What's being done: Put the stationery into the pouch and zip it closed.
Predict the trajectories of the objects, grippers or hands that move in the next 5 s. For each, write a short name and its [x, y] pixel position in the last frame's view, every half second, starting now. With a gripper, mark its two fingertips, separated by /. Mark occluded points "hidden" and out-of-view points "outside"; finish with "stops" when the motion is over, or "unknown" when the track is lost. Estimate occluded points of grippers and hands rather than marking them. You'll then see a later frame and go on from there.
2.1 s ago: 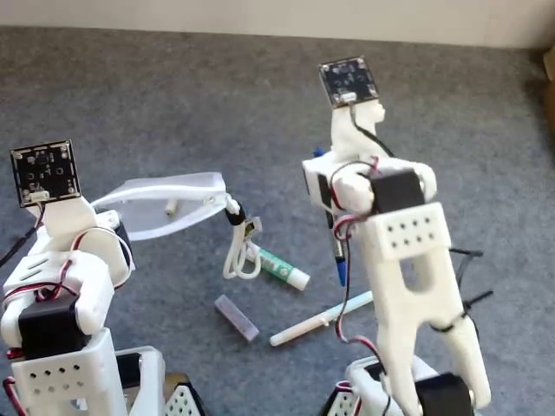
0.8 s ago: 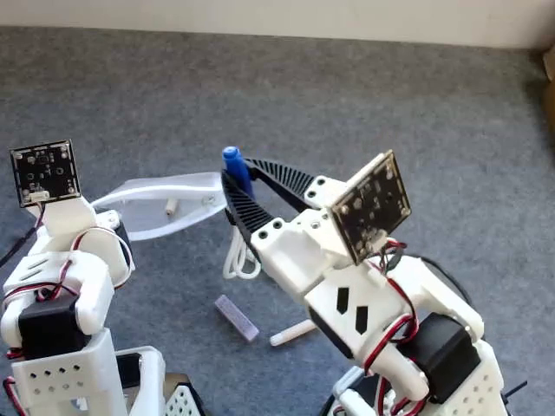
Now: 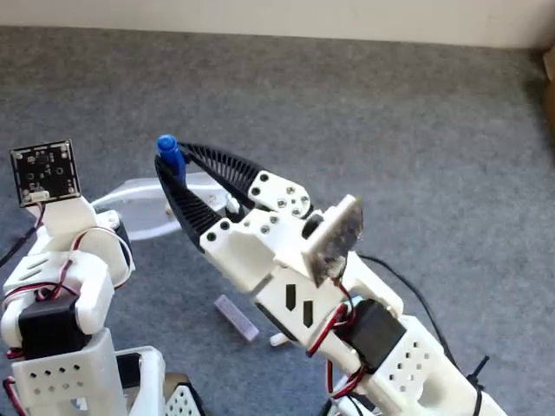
translucent zipper pouch: [160, 205] [160, 205] [161, 205] [163, 207] [165, 209] [169, 207] [167, 204] [134, 197] [112, 193] [108, 194] [107, 194]
blue pen: [181, 180] [179, 184] [177, 200] [182, 215] [186, 226] [183, 218] [180, 214] [149, 202] [128, 195] [124, 196] [122, 196]
left gripper: [105, 218]/[112, 222] [105, 218]/[112, 222] [107, 218]/[114, 222] [108, 219]/[115, 222] [109, 219]/[116, 222] [113, 218]/[120, 221] [111, 217]/[118, 220] [82, 219]/[89, 222] [63, 221]/[70, 224] [60, 222]/[67, 225] [58, 223]/[65, 225]
right gripper: [157, 156]/[179, 144] [155, 164]/[176, 151] [158, 192]/[173, 178] [167, 212]/[180, 198] [176, 229]/[187, 213] [179, 231]/[193, 208] [198, 240]/[216, 212] [221, 234]/[233, 218] [231, 232]/[238, 224] [239, 243]/[247, 234] [252, 257]/[264, 244]

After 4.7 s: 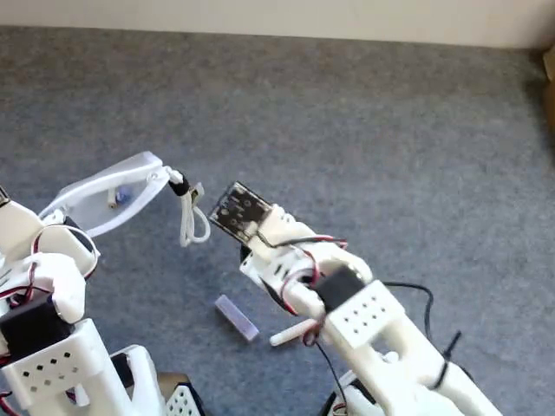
translucent zipper pouch: [107, 194] [107, 194] [107, 194] [107, 194] [107, 194] [107, 194] [107, 194] [107, 194] [107, 194] [112, 193] [158, 191]
blue pen: [122, 196] [122, 196] [122, 196] [122, 196] [122, 196] [122, 196] [122, 196] [122, 196] [122, 196] [126, 196] [178, 195]
green and white glue stick: hidden hidden hidden hidden hidden hidden hidden [295, 293] [295, 285] hidden [265, 256]
left gripper: [58, 223]/[65, 225] [58, 223]/[65, 225] [58, 223]/[65, 225] [58, 223]/[65, 225] [58, 223]/[65, 225] [58, 223]/[65, 225] [58, 223]/[65, 225] [58, 223]/[65, 225] [58, 223]/[65, 225] [64, 220]/[71, 223] [104, 208]/[111, 211]
right gripper: [244, 249]/[253, 238] [256, 262]/[269, 246] [261, 271]/[277, 250] [264, 277]/[283, 254] [266, 280]/[285, 257] [268, 283]/[287, 261] [272, 288]/[289, 268] [276, 292]/[289, 275] [275, 284]/[287, 268] [260, 273]/[274, 256] [233, 253]/[251, 234]

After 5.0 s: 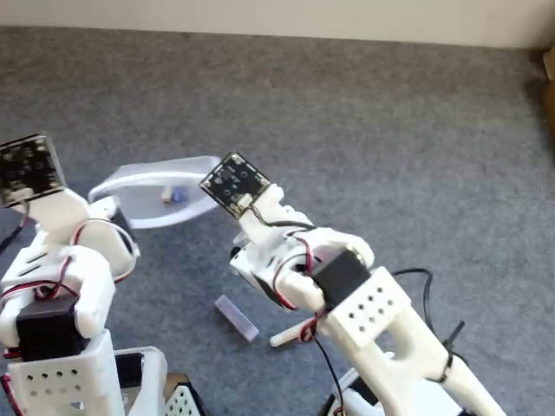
translucent zipper pouch: [158, 191] [180, 194] [183, 200] stops
blue pen: [178, 195] [199, 199] [201, 203] [201, 205] [202, 205] [202, 205] [202, 205] [202, 205] [200, 208] [198, 212] [198, 213]
green and white glue stick: [265, 256] [258, 244] [232, 245] [203, 252] [195, 240] [196, 239] [192, 236] [176, 220] [180, 204] [177, 206] [173, 211]
left gripper: [104, 208]/[111, 211] [121, 207]/[128, 211] [124, 210]/[131, 213] stops
right gripper: [233, 253]/[251, 234] [230, 235]/[251, 213] [206, 241]/[228, 219] [181, 250]/[199, 225] [179, 244]/[197, 222] [182, 244]/[200, 221] [177, 241]/[195, 218] [160, 222]/[177, 200] [162, 203]/[180, 184] [159, 203]/[177, 184] [158, 206]/[177, 183]

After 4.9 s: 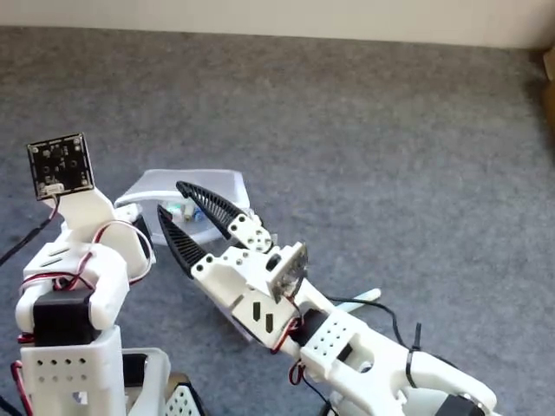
translucent zipper pouch: [182, 205] [181, 204] [176, 200] [153, 188] [132, 187] [118, 187] stops
blue pen: [199, 213] [197, 212] [194, 207] [177, 192] [155, 189] [141, 189] stops
green and white glue stick: [174, 211] [168, 212] [160, 209] [137, 198] [115, 198] [101, 200] stops
left gripper: [125, 213]/[132, 217] [124, 213]/[131, 217] [119, 212]/[126, 216] [97, 211]/[104, 214] [78, 213]/[85, 216] [68, 215]/[75, 218] stops
right gripper: [158, 205]/[178, 183] [158, 207]/[176, 185] [159, 213]/[175, 191] [171, 240]/[186, 217] [190, 272]/[207, 250] [202, 305]/[219, 283] [213, 314]/[230, 292] [223, 323]/[241, 301] [226, 325]/[243, 304] [225, 322]/[241, 305] [228, 325]/[241, 311]

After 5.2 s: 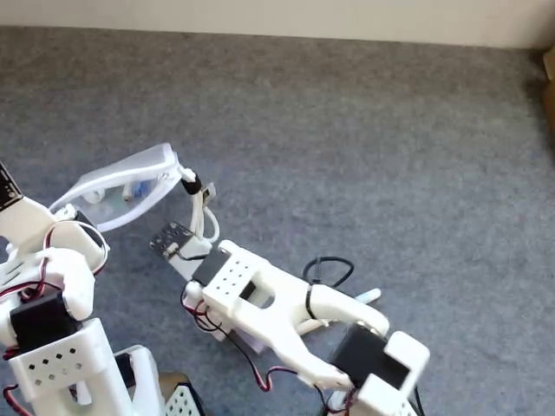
translucent zipper pouch: [118, 187] [123, 187] [146, 186] [173, 185] [175, 185] [177, 191] [179, 193] [181, 193] stops
blue pen: [140, 189] [143, 189] [160, 189] [185, 190] [187, 191] [189, 196] hidden hidden hidden hidden hidden
green and white glue stick: [101, 200] [104, 200] [123, 197] [149, 195] [151, 195] [154, 198] [155, 200] stops
purple rectangular eraser: [245, 331] [242, 326] hidden [220, 296] [204, 281] [200, 248] [196, 233] [191, 223] [187, 214] [182, 206] [179, 199]
left gripper: [68, 215]/[75, 218] [73, 214]/[80, 216] [95, 210]/[101, 213] [118, 207]/[125, 211] [120, 207]/[127, 211] [120, 210]/[127, 213] [122, 211]/[129, 214] [124, 211]/[131, 215] stops
right gripper: [231, 328]/[243, 315] [222, 320]/[235, 306] [208, 306]/[222, 291] [194, 289]/[211, 273] [181, 274]/[197, 258] [182, 244]/[199, 229] [179, 231]/[197, 216] [175, 223]/[192, 207] [170, 215]/[187, 198] [165, 205]/[182, 189] [163, 198]/[182, 180]

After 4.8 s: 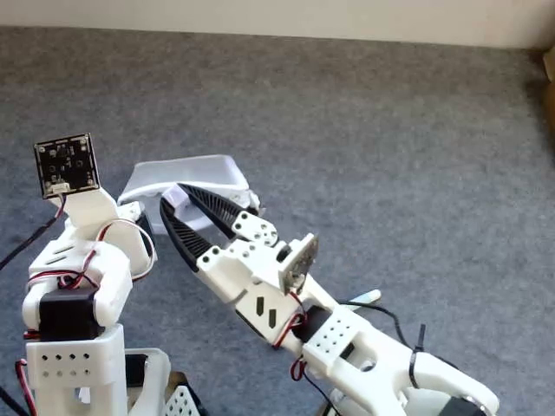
purple rectangular eraser: [179, 202] [179, 194] [172, 200] [152, 199] [165, 210] [169, 211] [169, 211] [168, 206] [163, 203] stops
right gripper: [162, 198]/[179, 184] [164, 198]/[186, 175] [154, 210]/[178, 185] [158, 207]/[165, 202] [170, 199]/[176, 195] [168, 223]/[174, 219] [171, 217]/[176, 211] [198, 218]/[204, 212] [233, 239]/[238, 234] [274, 264]/[280, 259] [315, 289]/[324, 285]

